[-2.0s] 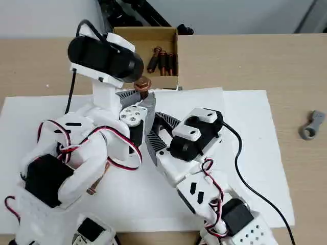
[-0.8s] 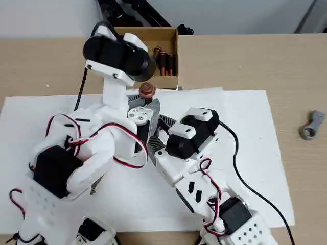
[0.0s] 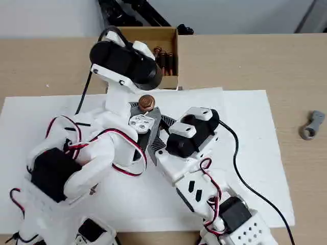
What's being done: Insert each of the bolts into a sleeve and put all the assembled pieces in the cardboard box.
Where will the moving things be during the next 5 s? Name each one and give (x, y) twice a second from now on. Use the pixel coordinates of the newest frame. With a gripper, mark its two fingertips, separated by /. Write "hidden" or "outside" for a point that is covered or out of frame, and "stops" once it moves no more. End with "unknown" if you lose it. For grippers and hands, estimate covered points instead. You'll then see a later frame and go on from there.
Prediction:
copper bolt: (149, 110) (152, 108) (149, 108) (146, 110) (144, 113) (142, 116) (146, 119) (151, 118) (153, 115) (154, 120) (158, 121)
black sleeve: hidden hidden hidden hidden hidden (154, 130) (155, 130) hidden hidden hidden (159, 123)
left gripper: (144, 104)/(156, 108) (147, 102)/(159, 106) (144, 101)/(155, 105) (141, 104)/(153, 107) (138, 106)/(151, 110) (136, 109)/(149, 113) (141, 113)/(153, 117) (147, 114)/(158, 119) (143, 111)/(158, 117) (135, 110)/(157, 118) (90, 107)/(116, 108)
right gripper: (145, 121)/(157, 114) (146, 121)/(157, 114) (146, 120)/(158, 113) (146, 122)/(157, 115) (145, 124)/(156, 117) (145, 126)/(155, 119) (146, 126)/(156, 119) (145, 126)/(155, 119) (145, 125)/(155, 118) (146, 123)/(158, 117) (148, 117)/(162, 110)

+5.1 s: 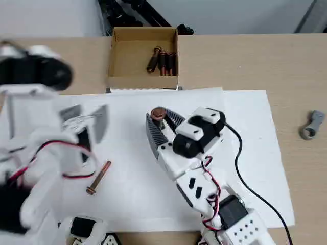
copper bolt: (159, 119) (158, 72) (158, 55) (157, 51) (136, 51) (122, 50) stops
black sleeve: (159, 123) (158, 77) (159, 58) (158, 52) (136, 53) (121, 53) stops
copper bolt: (99, 178) (99, 178) (99, 178) (99, 178) (99, 178) (97, 177) (95, 175) (94, 174) (93, 166) (87, 144) (90, 127)
left gripper: (79, 106)/(106, 105) (34, 128)/(56, 122) (40, 135)/(62, 130) (52, 138)/(73, 135) (71, 145)/(91, 146) (83, 157)/(100, 161) (89, 170)/(101, 175) (90, 171)/(98, 177) (87, 164)/(92, 171) (80, 141)/(82, 150) (82, 123)/(83, 132)
right gripper: (148, 115)/(163, 108) (147, 68)/(162, 64) (150, 51)/(162, 49) (151, 48)/(162, 46) (153, 49)/(167, 48) (155, 47)/(171, 45) (155, 44)/(172, 42) (157, 20)/(174, 18) (168, 9)/(185, 7) (180, 27)/(198, 24) (193, 48)/(214, 46)

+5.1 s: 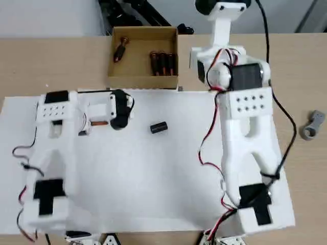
copper bolt: (91, 124) (93, 122) (94, 121) (96, 120) (95, 120) (93, 121) (82, 120) (72, 120) (45, 120) stops
left gripper: (83, 120)/(84, 129) (79, 123)/(83, 126) (75, 125)/(82, 123) (72, 128)/(81, 121) (78, 125)/(89, 113) (81, 126)/(88, 117) (74, 120)/(80, 113) (66, 115)/(73, 110) (37, 120)/(50, 114) stops
right gripper: (196, 53)/(218, 50) (195, 60)/(217, 57) (193, 67)/(215, 64) (191, 71)/(214, 68) (183, 69)/(206, 65) (181, 72)/(203, 68) (169, 85)/(189, 81) (158, 99)/(176, 95) (147, 108)/(166, 106) (145, 110)/(163, 118) (143, 112)/(160, 123)

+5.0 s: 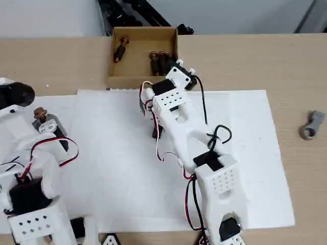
copper bolt: (45, 121) (45, 121) (45, 121) (45, 121) (43, 115) (40, 109) (74, 100) (107, 91) (135, 95) (137, 98) (150, 101)
black sleeve: (158, 131) (147, 137) (144, 139) (144, 139) hidden hidden hidden (171, 139) (162, 129) (158, 127) (158, 127)
white paper sheet: (150, 160) (145, 163) stops
left gripper: (37, 120)/(50, 114) (37, 120)/(51, 114) (37, 120)/(51, 114) (37, 120)/(51, 114) (35, 113)/(48, 108) (33, 106)/(44, 102) (67, 97)/(78, 94) (101, 87)/(112, 85) (130, 90)/(142, 90) (129, 90)/(144, 91) (143, 93)/(157, 94)
right gripper: (143, 112)/(160, 123) (130, 121)/(148, 130) (127, 133)/(147, 133) (130, 137)/(146, 135) (130, 130)/(145, 127) (130, 122)/(143, 120) (145, 132)/(158, 127) (160, 142)/(173, 135) (154, 132)/(168, 126) (151, 128)/(163, 120) (151, 127)/(163, 120)

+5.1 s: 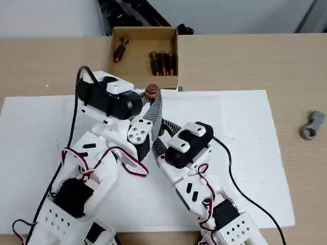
copper bolt: (153, 101) (160, 95) (155, 97) (157, 116) (158, 119) (163, 78) (147, 61) (141, 61) hidden hidden (147, 62)
black sleeve: (158, 127) hidden (156, 129) hidden (159, 124) (163, 83) (147, 63) (142, 62) hidden hidden (148, 65)
left gripper: (146, 94)/(159, 94) (155, 91)/(167, 91) (149, 93)/(160, 92) (152, 113)/(163, 113) (138, 111)/(163, 117) (82, 97)/(109, 95) (62, 110)/(80, 107) (56, 125)/(66, 123) (57, 136)/(66, 135) (66, 125)/(73, 124) (74, 127)/(80, 126)
right gripper: (151, 127)/(163, 119) (151, 128)/(163, 120) (149, 129)/(161, 122) (151, 128)/(163, 120) (151, 121)/(165, 115) (156, 85)/(169, 79) (141, 60)/(152, 57) (135, 60)/(146, 58) (134, 62)/(151, 58) (139, 44)/(155, 41) (156, 62)/(172, 58)

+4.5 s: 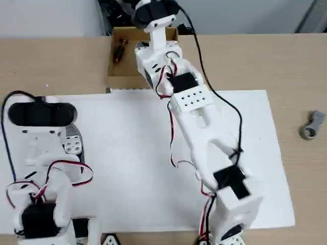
left gripper: (66, 125)/(73, 124) (74, 127)/(80, 126) (79, 129)/(85, 128) (82, 134)/(87, 133) (84, 140)/(89, 139) (85, 143)/(90, 142) stops
right gripper: (139, 44)/(155, 41) (156, 62)/(172, 58) (186, 97)/(199, 94) (198, 142)/(205, 141) (192, 152)/(198, 151) (193, 169)/(198, 167) (192, 164)/(197, 162) stops

